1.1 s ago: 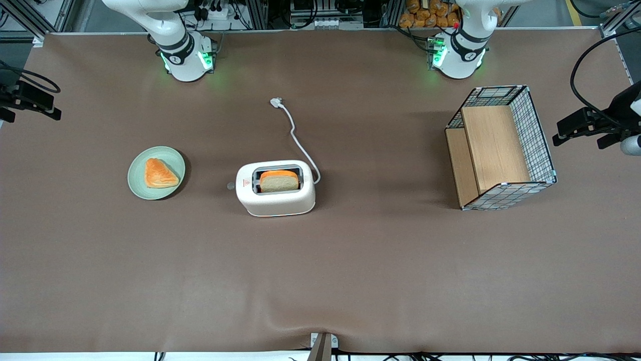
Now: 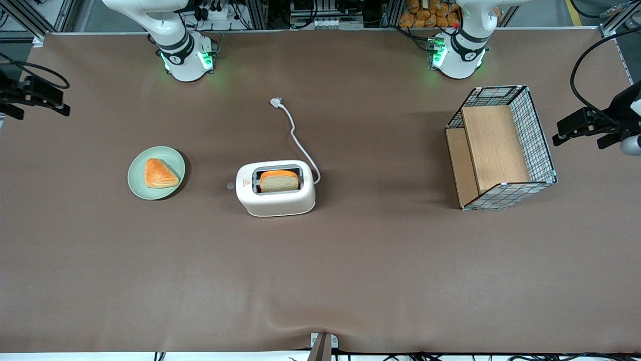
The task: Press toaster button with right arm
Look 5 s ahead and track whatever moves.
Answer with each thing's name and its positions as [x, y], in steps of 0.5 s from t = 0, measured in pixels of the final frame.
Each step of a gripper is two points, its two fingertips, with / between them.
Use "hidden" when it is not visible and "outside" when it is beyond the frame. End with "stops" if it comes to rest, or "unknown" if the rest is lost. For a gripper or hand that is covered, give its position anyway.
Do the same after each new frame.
gripper: [26, 116]/[68, 113] [42, 119]/[84, 114] [63, 125]/[102, 118] [107, 135]/[132, 129] [168, 153]/[169, 153] [206, 162]/[206, 162] [222, 176]/[222, 176] [229, 183]/[229, 183] [233, 186]/[233, 186] stops

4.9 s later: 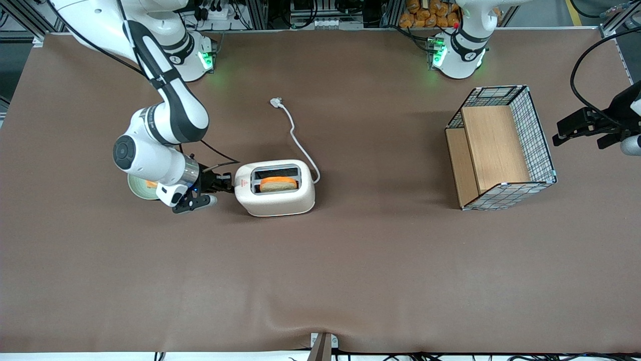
gripper: [233, 190]/[233, 190] [230, 190]/[231, 190] [231, 190]/[231, 190] [233, 191]/[233, 191] [233, 192]/[233, 192] [233, 192]/[233, 192] [224, 194]/[236, 189] [173, 191]/[199, 180] [92, 178]/[126, 167] [42, 146]/[82, 139] [26, 119]/[67, 116]

